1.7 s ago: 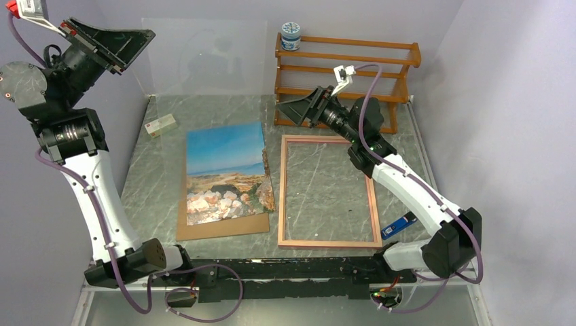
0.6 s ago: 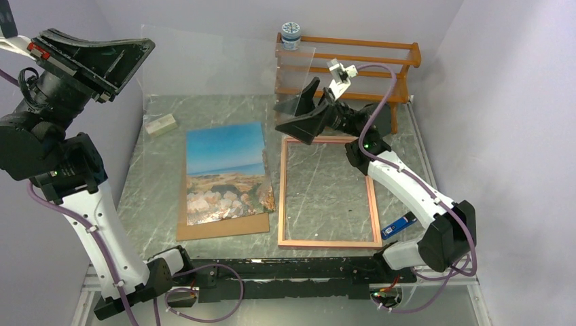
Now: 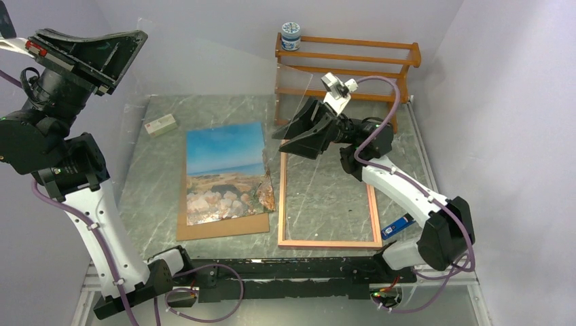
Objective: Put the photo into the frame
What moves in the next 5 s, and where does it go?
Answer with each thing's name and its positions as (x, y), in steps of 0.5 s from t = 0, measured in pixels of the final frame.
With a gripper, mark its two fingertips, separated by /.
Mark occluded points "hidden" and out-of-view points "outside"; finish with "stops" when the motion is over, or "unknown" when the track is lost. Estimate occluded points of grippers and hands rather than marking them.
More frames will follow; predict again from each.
clear plastic sheet: (208, 124) (209, 123) (231, 138) (259, 158) (287, 178) (299, 190) (301, 194) (307, 190) (315, 183) (337, 171) (335, 168)
robot's left gripper: (142, 31)/(142, 31) (140, 32)/(140, 32) (151, 71)/(167, 68) (184, 130)/(194, 116) (236, 166)/(249, 154) (252, 188)/(266, 180) (255, 187)/(267, 179) (259, 186)/(267, 178) (261, 185)/(275, 178) (282, 186)/(291, 185) (279, 185)/(284, 184)
robot's right gripper: (279, 147)/(272, 135) (272, 130)/(271, 130) (289, 128)/(289, 128) (310, 145)/(310, 145) (331, 157)/(331, 157) (328, 165)/(331, 167) (322, 171)/(330, 182) (324, 178)/(326, 181) (335, 162)/(335, 162) (364, 150)/(364, 150) (365, 144)/(366, 144)

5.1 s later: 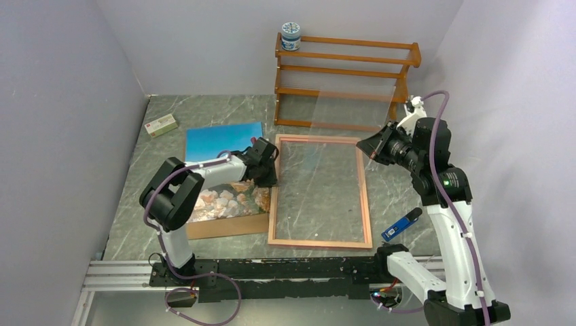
clear plastic sheet: (332, 167) (314, 168) (303, 171) (301, 177) (300, 183) (299, 186) (299, 188) (298, 189) (298, 188) (299, 179) (300, 172)
seaside landscape photo: (227, 172) (217, 170) (212, 169) stops
wooden picture frame: (320, 191) (310, 190) (305, 189) (304, 190) (301, 190) stops
brown backing board: (224, 186) (214, 184) (207, 184) stops
robot's left gripper: (271, 185)/(277, 184) (256, 186)/(262, 185) (247, 183)/(259, 179) (223, 183)/(236, 177) (220, 186)/(236, 179) (233, 189)/(248, 182) (242, 192)/(256, 184) (244, 192)/(257, 184) (244, 193)/(258, 184) (244, 193)/(258, 184) (213, 172)/(232, 159)
robot's right gripper: (359, 143)/(359, 143) (339, 142)/(340, 142) (325, 151)/(325, 151) (319, 148)/(319, 148) (317, 151)/(317, 151) (313, 157)/(323, 167) (315, 163)/(324, 172) (324, 169)/(328, 173) (329, 170)/(335, 175) (333, 171)/(333, 171) (315, 152)/(315, 152)

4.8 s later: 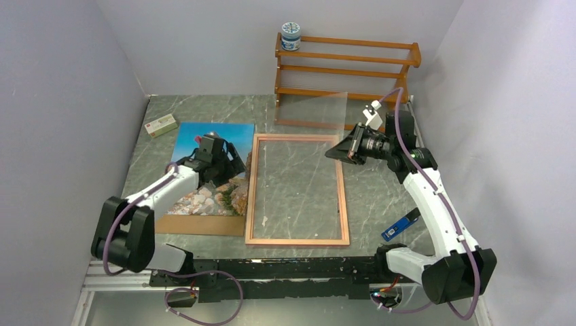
clear plastic sheet: (301, 170) (298, 175) (296, 180) (297, 185) (297, 186) (296, 185) (297, 187) stops
robot's left gripper: (228, 180)/(246, 169) (183, 172)/(203, 155) (206, 185)/(225, 171) (236, 187)/(253, 179) (242, 186)/(257, 179) (243, 186)/(257, 179) (242, 186)/(256, 179) (234, 185)/(250, 178) (222, 182)/(241, 175) (243, 188)/(259, 182) (253, 190)/(268, 184)
robot's right gripper: (326, 154)/(326, 154) (301, 149)/(301, 149) (315, 162)/(315, 162) (323, 171)/(323, 171) (325, 172)/(325, 172) (323, 168)/(324, 168) (319, 165)/(327, 169) (313, 161)/(331, 169) (325, 163)/(348, 169) (328, 163)/(348, 170) (325, 168)/(344, 175)

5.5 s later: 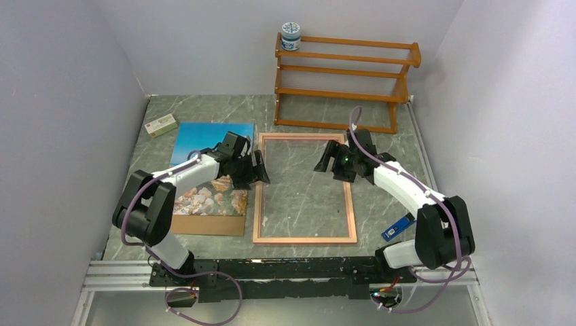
robot's left gripper: (250, 187)/(269, 181) (210, 166)/(231, 156) (195, 160)/(215, 148) (174, 164)/(194, 151) (169, 169)/(188, 156) (175, 179)/(192, 166) stops
robot's right gripper: (315, 169)/(333, 176) (273, 176)/(289, 183) (236, 190)/(252, 195) (234, 187)/(251, 191) (234, 191)/(253, 194) (242, 193)/(247, 194) (244, 192)/(246, 193) (239, 193)/(244, 194) (235, 199)/(240, 202) (236, 196)/(242, 201) (232, 187)/(237, 191)

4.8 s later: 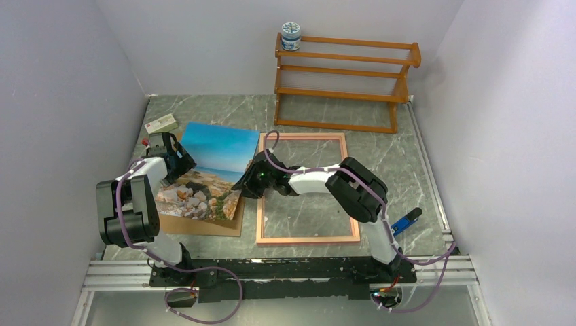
seaside landscape photo: (210, 172) (210, 172) (211, 163) (236, 141) (254, 139) (244, 146) (236, 154) (230, 147) (227, 131) (253, 137) (280, 172)
robot's left gripper: (175, 181)/(192, 167) (176, 182)/(193, 167) (174, 163)/(191, 146) (182, 139)/(199, 124) (214, 132)/(233, 122) (226, 122)/(245, 116) (219, 131)/(233, 122) (221, 129)/(221, 129) (223, 113)/(223, 113) (253, 114)/(253, 114) (259, 152)/(259, 152)
robot's right gripper: (233, 188)/(238, 193) (235, 189)/(237, 191) (236, 179)/(236, 179) (259, 159)/(259, 159) (271, 157)/(271, 157) (261, 164)/(261, 163) (260, 163)/(260, 163) (252, 163)/(258, 160) (244, 179)/(265, 157) (302, 123)/(324, 127) (339, 131)/(361, 142)

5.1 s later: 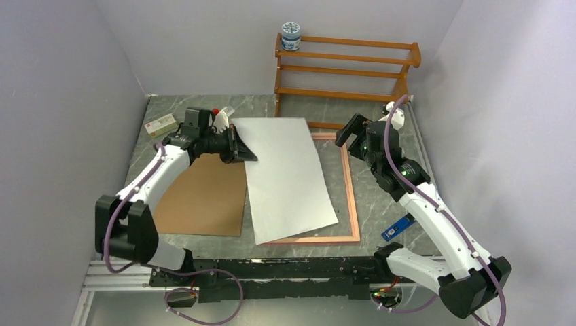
seaside landscape photo: (284, 177) (291, 180) (296, 183) (303, 183) (306, 185) stops
robot's left gripper: (257, 158)/(257, 158) (262, 159)/(262, 159) (265, 165)/(265, 165) (276, 160)/(276, 160) (279, 166)/(282, 164) (265, 164)/(280, 157) (227, 158)/(250, 153) (177, 169)/(198, 157) (153, 176)/(170, 160) (159, 177)/(174, 164) (167, 178)/(178, 167)
robot's right gripper: (339, 132)/(361, 143) (339, 138)/(362, 149) (338, 140)/(361, 151) (339, 143)/(362, 153) (339, 145)/(362, 155) (339, 145)/(362, 155) (332, 148)/(355, 157) (283, 172)/(303, 177) (241, 179)/(259, 185) (233, 177)/(250, 182) (235, 178)/(251, 184)

